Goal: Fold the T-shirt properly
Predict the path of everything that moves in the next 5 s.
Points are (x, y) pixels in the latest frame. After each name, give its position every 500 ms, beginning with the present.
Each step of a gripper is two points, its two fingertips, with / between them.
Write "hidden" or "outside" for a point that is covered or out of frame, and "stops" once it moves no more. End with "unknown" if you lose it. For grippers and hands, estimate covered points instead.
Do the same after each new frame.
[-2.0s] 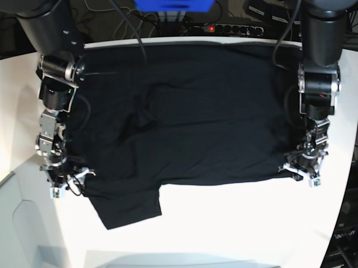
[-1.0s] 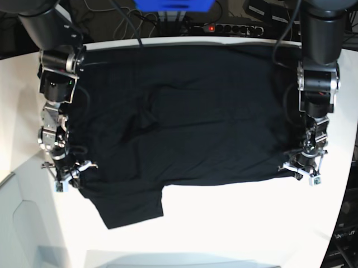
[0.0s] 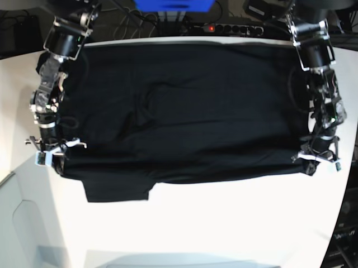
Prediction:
black T-shirt: (178, 116) (177, 105) (176, 95) (175, 92) stops
robot's left gripper: (307, 172)/(306, 172) (313, 147)/(312, 148) (311, 118)/(310, 119) (309, 115)/(308, 115) (308, 113)/(307, 114) (308, 104)/(298, 110) (319, 106)/(305, 114) (317, 116)/(307, 120) (311, 116)/(301, 120) (307, 117)/(306, 118) (309, 122)/(309, 122)
robot's right gripper: (34, 170)/(34, 170) (56, 162)/(54, 162) (54, 132)/(53, 132) (58, 122)/(57, 122) (55, 120)/(41, 120) (60, 135)/(41, 136) (67, 139)/(49, 140) (67, 140)/(49, 141) (67, 140)/(48, 141) (68, 171)/(50, 173) (91, 169)/(75, 173)

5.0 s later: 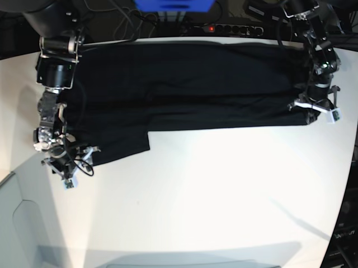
black T-shirt: (175, 92) (175, 92) (175, 94) (176, 95) (177, 88) (176, 87) (175, 86) (175, 85) (178, 82) stops
robot's left gripper: (309, 122)/(309, 122) (309, 121)/(309, 122) (311, 130)/(311, 131) (315, 138)/(314, 138) (309, 120)/(308, 120) (312, 112)/(311, 112) (317, 105)/(316, 106) (317, 103)/(317, 103) (326, 101)/(326, 102) (326, 102)/(326, 103) (319, 88)/(318, 88)
robot's right gripper: (91, 169)/(75, 173) (98, 165)/(92, 167) (88, 188)/(88, 188) (57, 161)/(56, 161) (57, 108)/(56, 108) (52, 80)/(51, 80) (45, 68)/(44, 69) (43, 61)/(42, 61) (61, 48)/(60, 48) (60, 43)/(60, 43) (57, 77)/(56, 77)

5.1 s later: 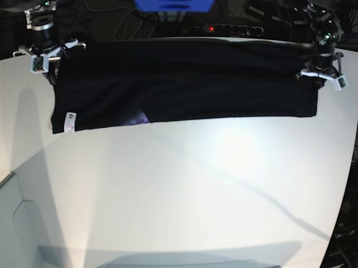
black T-shirt: (180, 82) (181, 83) (181, 84) (182, 85) (182, 85) (177, 86) (166, 87) (154, 88) (146, 89) stops
robot's left gripper: (317, 87)/(316, 88) (309, 84)/(308, 85) (319, 87)/(318, 87) (325, 77)/(310, 83) (323, 77)/(310, 83) (316, 84)/(314, 84) (277, 100)/(274, 100) (197, 92)/(194, 91) (159, 93)/(157, 91) (164, 96)/(155, 90) (178, 115)/(153, 93)
robot's right gripper: (56, 82)/(55, 82) (68, 93)/(67, 93) (74, 98)/(73, 98) (74, 100)/(74, 100) (74, 100)/(74, 100) (74, 100)/(74, 100) (75, 100)/(74, 100) (74, 100)/(74, 100) (74, 100)/(74, 100) (74, 100)/(74, 100) (75, 100)/(68, 101)

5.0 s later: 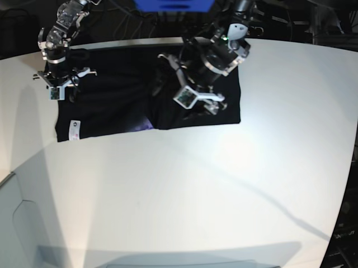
black T-shirt: (145, 89) (145, 89) (145, 89) (145, 89) (148, 90) (151, 92) (146, 91) (138, 90) (140, 90) (154, 89) (173, 88)
robot's left gripper: (184, 114)/(159, 93) (196, 95)/(172, 76) (161, 99)/(140, 75) (257, 118)/(228, 111) (323, 106)/(300, 112) (316, 94)/(294, 101) (316, 94)/(294, 100) (274, 97)/(263, 98) (237, 97)/(237, 97) (225, 102)/(225, 102) (223, 103)/(223, 103)
robot's right gripper: (75, 100)/(68, 100) (75, 100)/(68, 101) (75, 100)/(68, 101) (71, 104)/(53, 105) (75, 102)/(57, 102) (78, 106)/(61, 105) (73, 106)/(70, 106) (56, 112)/(53, 112) (76, 110)/(73, 110) (128, 108)/(125, 110) (204, 92)/(202, 94)

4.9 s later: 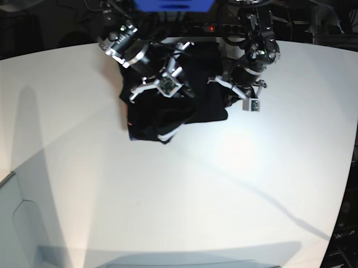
black T-shirt: (171, 87) (177, 89) (179, 88) (185, 86) stops
robot's left gripper: (223, 103)/(223, 103) (231, 103)/(231, 103) (276, 105)/(276, 105) (299, 98)/(299, 98) (304, 95)/(304, 95) stops
robot's right gripper: (191, 95)/(188, 97) (199, 87)/(197, 89) (208, 81)/(207, 83) (216, 77)/(214, 80) (227, 72)/(217, 89) (203, 73)/(191, 89) (196, 77)/(184, 92) (194, 77)/(185, 89) (196, 74)/(195, 75) (215, 56)/(214, 57) (214, 58)/(206, 69)

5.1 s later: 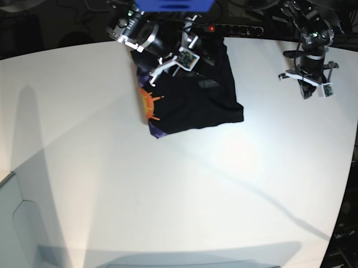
robot's left gripper: (304, 96)/(304, 96) (305, 96)/(305, 96) (305, 96)/(305, 96) (307, 99)/(307, 99) (307, 99)/(307, 99) (307, 91)/(294, 94) (272, 81)/(259, 84) (266, 77)/(244, 83) (240, 77)/(225, 81) (237, 78)/(228, 80) (234, 77)/(226, 79)
robot's right gripper: (211, 62)/(203, 73) (195, 75)/(193, 78) (214, 54)/(214, 55) (211, 67)/(211, 68) (218, 51)/(218, 52) (216, 79)/(215, 80) (190, 106)/(189, 107) (190, 106)/(190, 107) (186, 103)/(186, 104) (187, 103)/(186, 104) (184, 105)/(183, 106)

